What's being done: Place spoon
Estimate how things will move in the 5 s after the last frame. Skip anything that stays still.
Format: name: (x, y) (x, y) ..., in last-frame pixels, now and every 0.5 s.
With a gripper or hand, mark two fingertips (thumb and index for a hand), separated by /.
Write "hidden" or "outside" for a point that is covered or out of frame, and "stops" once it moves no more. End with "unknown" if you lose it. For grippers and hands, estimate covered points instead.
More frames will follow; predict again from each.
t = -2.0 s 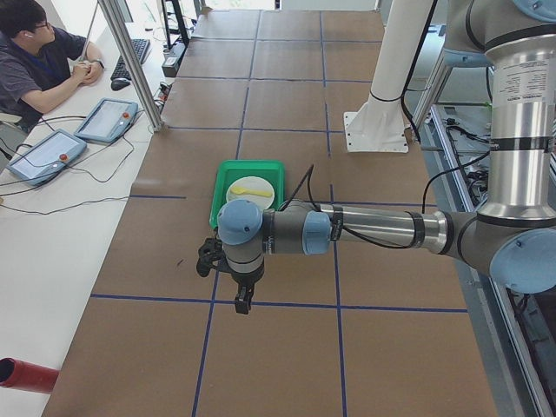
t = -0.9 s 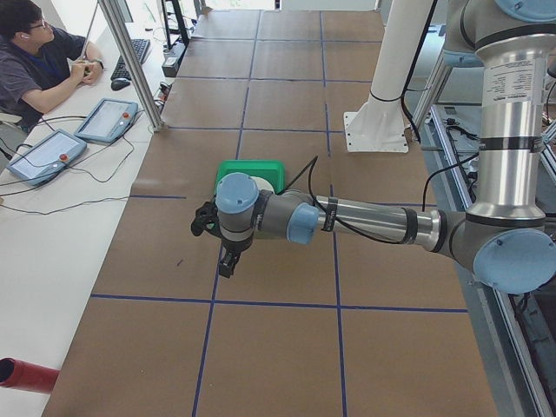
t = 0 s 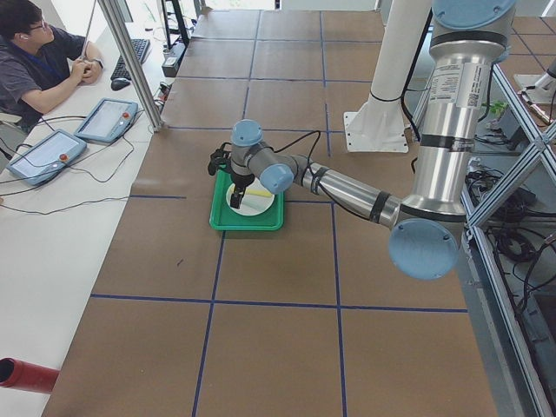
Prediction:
yellow plastic spoon: (249, 192) (249, 192) (249, 192) (249, 192) (249, 192) (249, 192) (249, 192) (249, 192) (249, 191) (246, 184) (243, 175)
hand on the left: (84, 62)/(90, 65) (84, 61)/(91, 65) (84, 61)/(92, 65) (84, 61)/(91, 65) (80, 59)/(85, 63) (72, 56)/(76, 57) (64, 52)/(66, 51) (57, 50)/(58, 45) (57, 50)/(58, 45) (64, 53)/(67, 51) (74, 58)/(80, 60)
robot's left gripper: (236, 209)/(245, 189) (243, 200)/(250, 182) (250, 202)/(256, 185) (253, 201)/(259, 185) (253, 197)/(256, 188) (253, 197)/(256, 189) (253, 198)/(256, 190) (253, 197)/(255, 191) (254, 195)/(255, 192) (250, 192)/(250, 189) (246, 176)/(246, 172)

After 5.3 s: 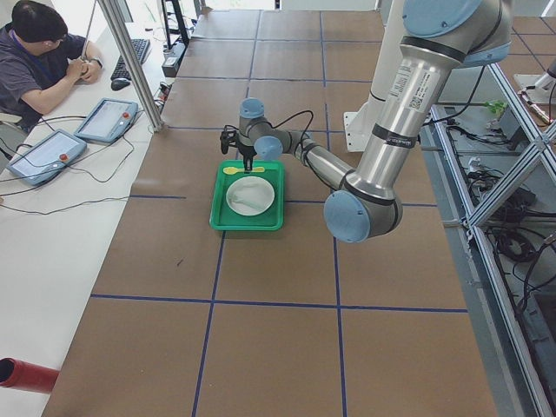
robot's left gripper: (251, 172)/(250, 169) (254, 175)/(254, 172) (256, 175)/(257, 172) (257, 176)/(258, 169) (257, 171)/(258, 164) (250, 171)/(251, 157) (238, 185)/(241, 167) (220, 226)/(231, 205) (243, 281)/(251, 253) (260, 298)/(266, 267) (256, 296)/(263, 266)

